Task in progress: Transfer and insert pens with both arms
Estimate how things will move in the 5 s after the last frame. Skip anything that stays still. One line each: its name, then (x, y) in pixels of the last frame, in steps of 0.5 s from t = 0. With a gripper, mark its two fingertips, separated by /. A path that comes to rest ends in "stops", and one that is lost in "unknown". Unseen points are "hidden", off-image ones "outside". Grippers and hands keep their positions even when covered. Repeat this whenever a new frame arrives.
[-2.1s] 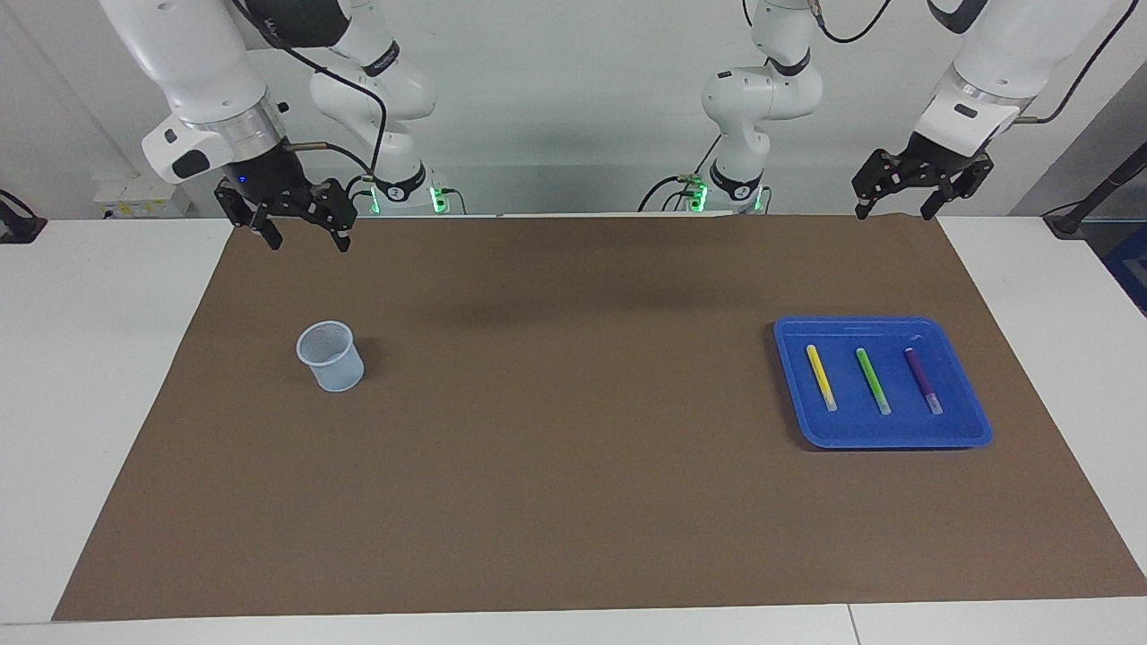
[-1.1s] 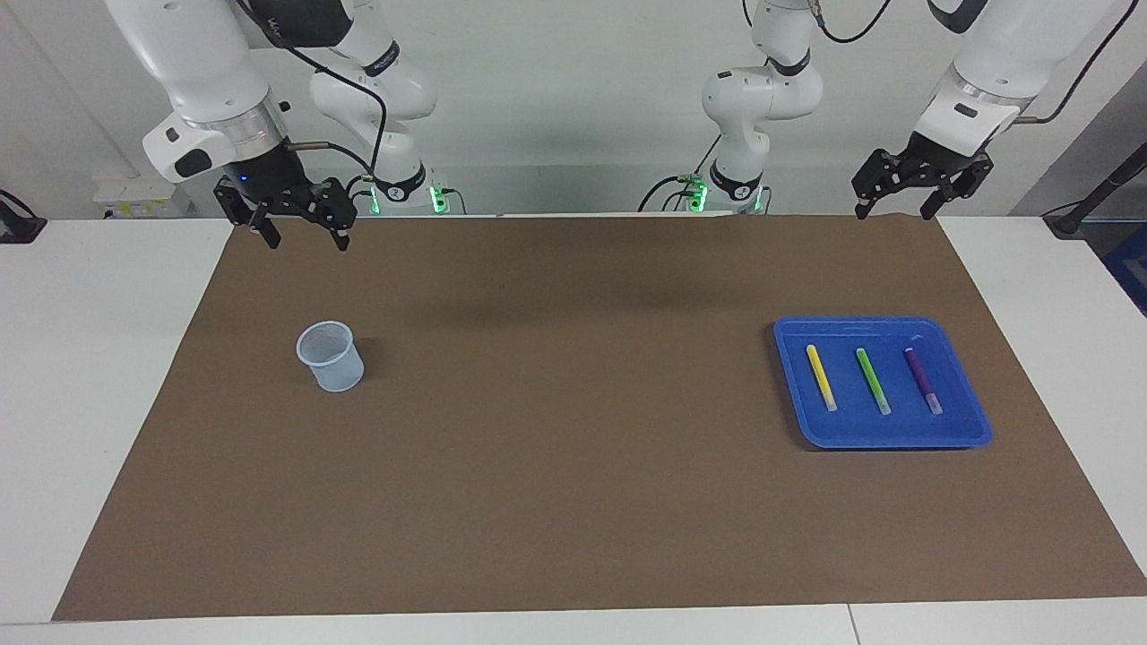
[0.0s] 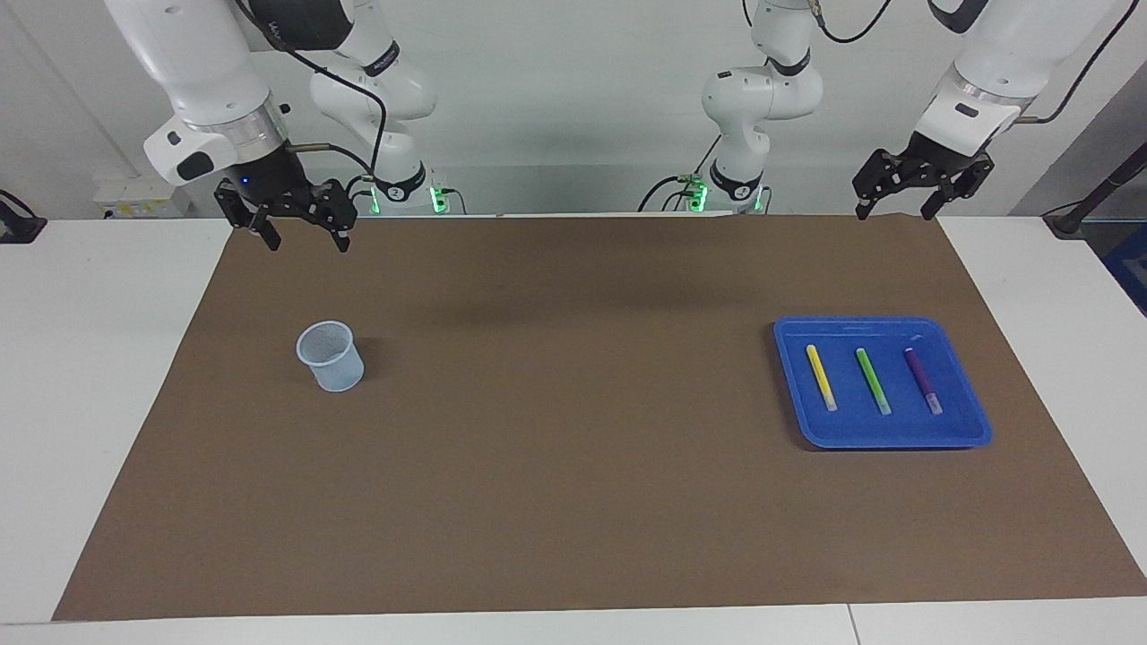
robot's left gripper: (866, 214)/(926, 214) (866, 231)/(925, 230) (858, 259)/(916, 259) (854, 293)/(909, 292) (859, 328)/(911, 326) (856, 359)/(905, 355) (843, 387)/(891, 383) (836, 402)/(880, 400) (825, 403)/(868, 401) (809, 413)/(849, 411) (809, 413)/(847, 412)
robot's right gripper: (282, 250)/(345, 251) (293, 258)/(354, 259) (339, 267)/(395, 264) (370, 261)/(425, 254) (365, 262)/(420, 257) (363, 264)/(418, 256) stops

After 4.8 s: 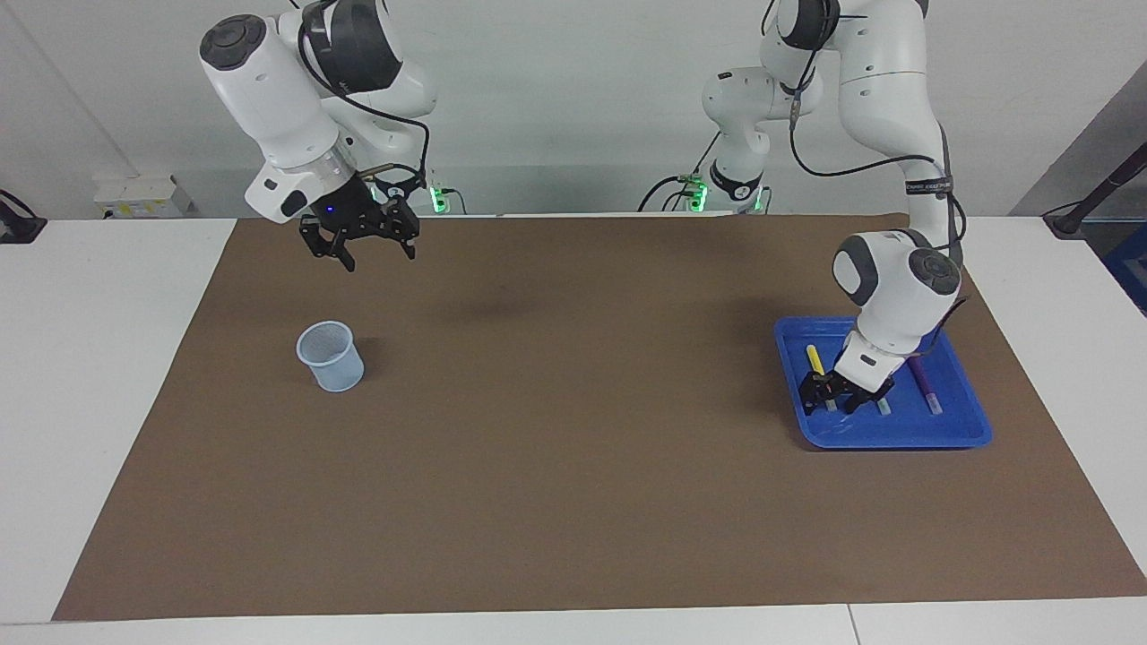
yellow pen: (821, 378) (821, 378) (824, 377) (826, 376) (826, 376) (826, 370) (816, 366) (806, 372) (803, 378) (762, 365) (719, 339)
robot's left gripper: (809, 414)/(847, 412) (813, 410)/(851, 411) (826, 411)/(846, 411) (834, 411)/(842, 411) (833, 411)/(841, 411) (835, 403)/(843, 403) (836, 401)/(842, 400) (832, 409)/(835, 406) (824, 413)/(824, 407) (783, 391)/(781, 383) (751, 366)/(748, 358)
robot's right gripper: (355, 267)/(410, 255) (356, 267)/(411, 255) (356, 267)/(412, 255) (356, 267)/(412, 255) (357, 267)/(412, 255) (356, 267)/(412, 255) (356, 267)/(412, 255) (357, 267)/(413, 255) (386, 264)/(439, 255) (428, 267)/(473, 261) (509, 289)/(550, 285)

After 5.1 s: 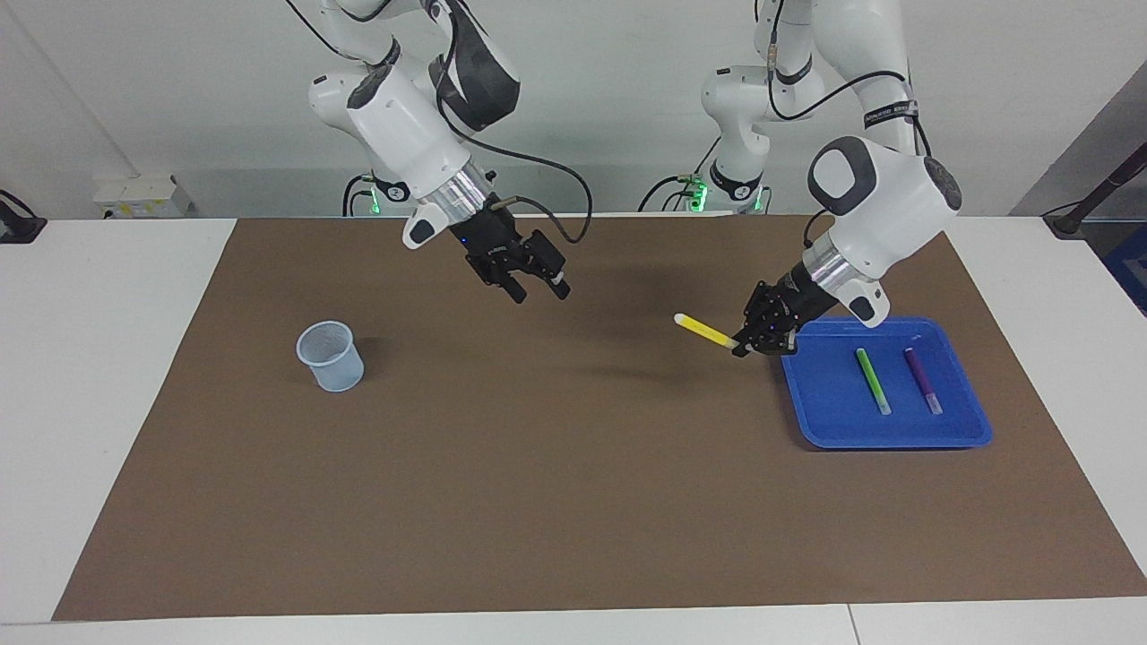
yellow pen: (710, 333) (675, 317) (645, 307) (624, 296) (611, 288) (611, 286) (611, 285) (611, 285) (611, 285) (589, 287) (526, 293)
robot's left gripper: (741, 357)/(739, 350) (695, 334)/(693, 327) (667, 319)/(664, 311) (643, 308)/(640, 301) (642, 307)/(639, 300) (644, 304)/(640, 298) (643, 304)/(640, 297) (642, 303)/(639, 297) (643, 306)/(637, 294) (655, 310)/(636, 276) (651, 298)/(650, 272)
robot's right gripper: (522, 297)/(562, 293) (559, 308)/(596, 302) (568, 302)/(607, 294) (575, 291)/(615, 284) (582, 285)/(619, 279) (587, 283)/(613, 278) (591, 285)/(609, 281) (596, 284)/(605, 282) (595, 284)/(604, 283) (583, 286)/(592, 284) (499, 299)/(510, 295)

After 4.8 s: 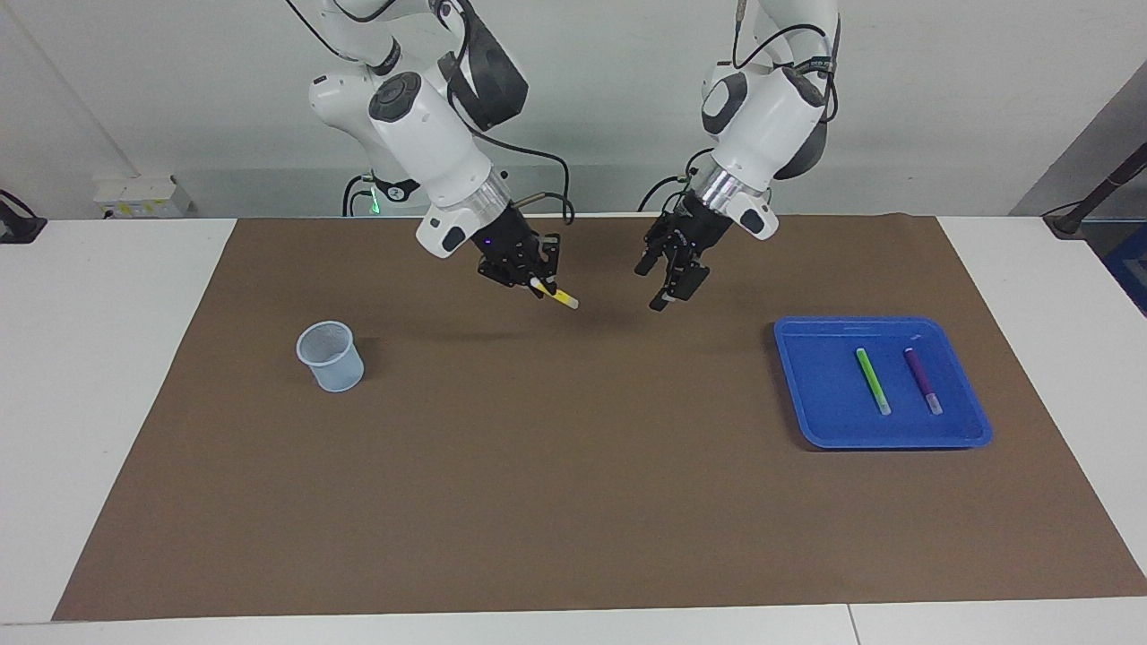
yellow pen: (552, 292) (476, 294) (356, 290) (329, 319) (322, 336) (328, 348) (332, 357) stops
robot's left gripper: (655, 306)/(643, 275) (667, 282)/(685, 268) (728, 280)/(757, 279) (779, 284)/(813, 288) (810, 301)/(842, 304) (839, 330)/(873, 331) (866, 351)/(900, 351) (875, 375)/(909, 374) (878, 390)/(912, 389) (873, 396)/(907, 396) (863, 397)/(899, 399)
robot's right gripper: (531, 295)/(542, 293) (435, 292)/(446, 288) (343, 293)/(354, 288) (329, 321)/(339, 316) (313, 333)/(323, 327) (298, 335)/(334, 315) (271, 301)/(328, 273) (322, 285)/(379, 261) (380, 270)/(436, 257) (408, 259)/(459, 255) (461, 259)/(505, 261)

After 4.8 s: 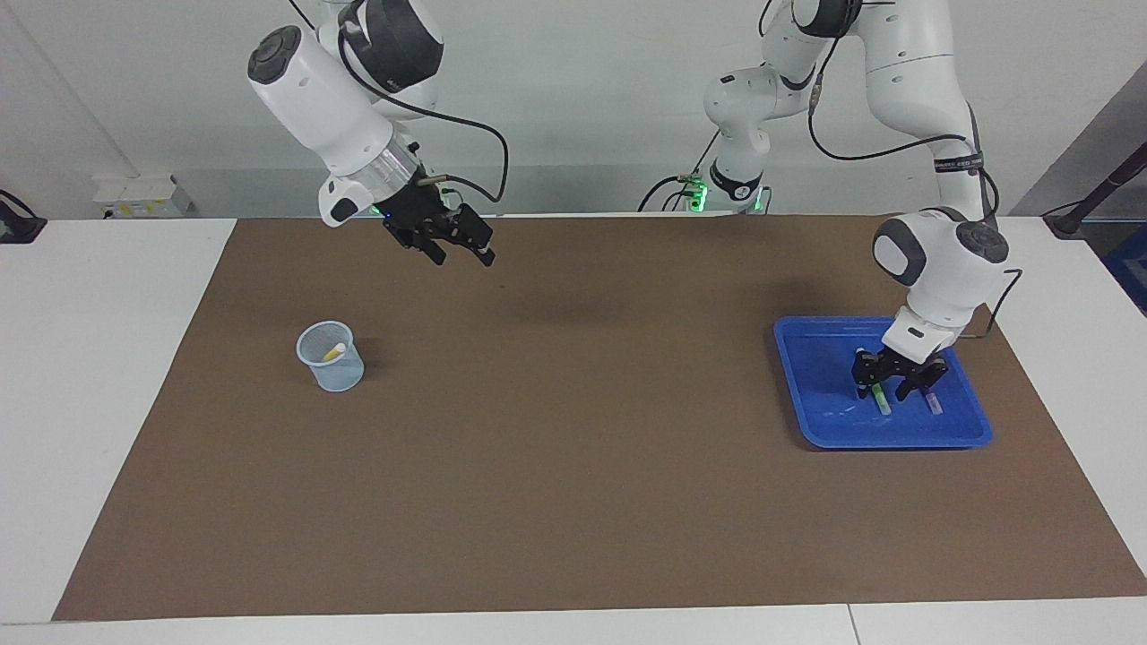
green pen: (873, 382) (873, 382) (873, 382) (875, 381) (877, 378) (876, 368) (861, 359) (844, 355) (805, 339) (746, 318) (701, 305)
robot's left gripper: (865, 397)/(900, 399) (867, 398)/(898, 399) (875, 400)/(887, 400) (877, 400)/(885, 400) (881, 395)/(890, 395) (881, 390)/(889, 389) (874, 381)/(878, 378) (863, 375)/(863, 369) (824, 357)/(822, 351) (757, 334)/(755, 328) (717, 321)/(712, 315)
robot's right gripper: (442, 261)/(487, 261) (487, 260)/(531, 262) (485, 261)/(528, 264) (485, 261)/(528, 264) (485, 261)/(528, 264) (485, 261)/(528, 264) (485, 261)/(528, 265) (485, 261)/(527, 264) (485, 261)/(528, 264) (497, 260)/(536, 262) (534, 257)/(576, 249)

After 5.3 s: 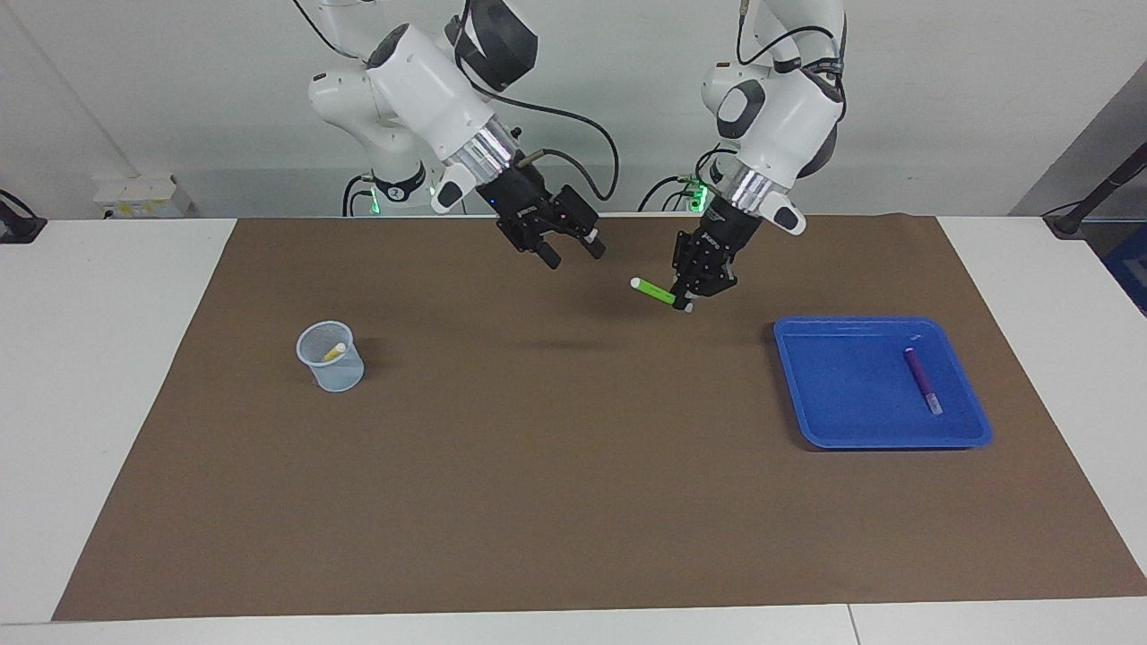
green pen: (661, 296) (632, 272) (618, 263) stops
robot's left gripper: (679, 309)/(674, 303) (645, 285)/(640, 279) (633, 277)/(629, 271) stops
robot's right gripper: (558, 264)/(598, 254) (577, 279)/(615, 271) (592, 277)/(630, 268) (596, 264)/(636, 257) (583, 255)/(626, 248) (570, 250)/(611, 243) (570, 252)/(607, 246) (577, 252)/(605, 247) (581, 250)/(605, 245) (588, 249)/(602, 246) (592, 247)/(601, 245)

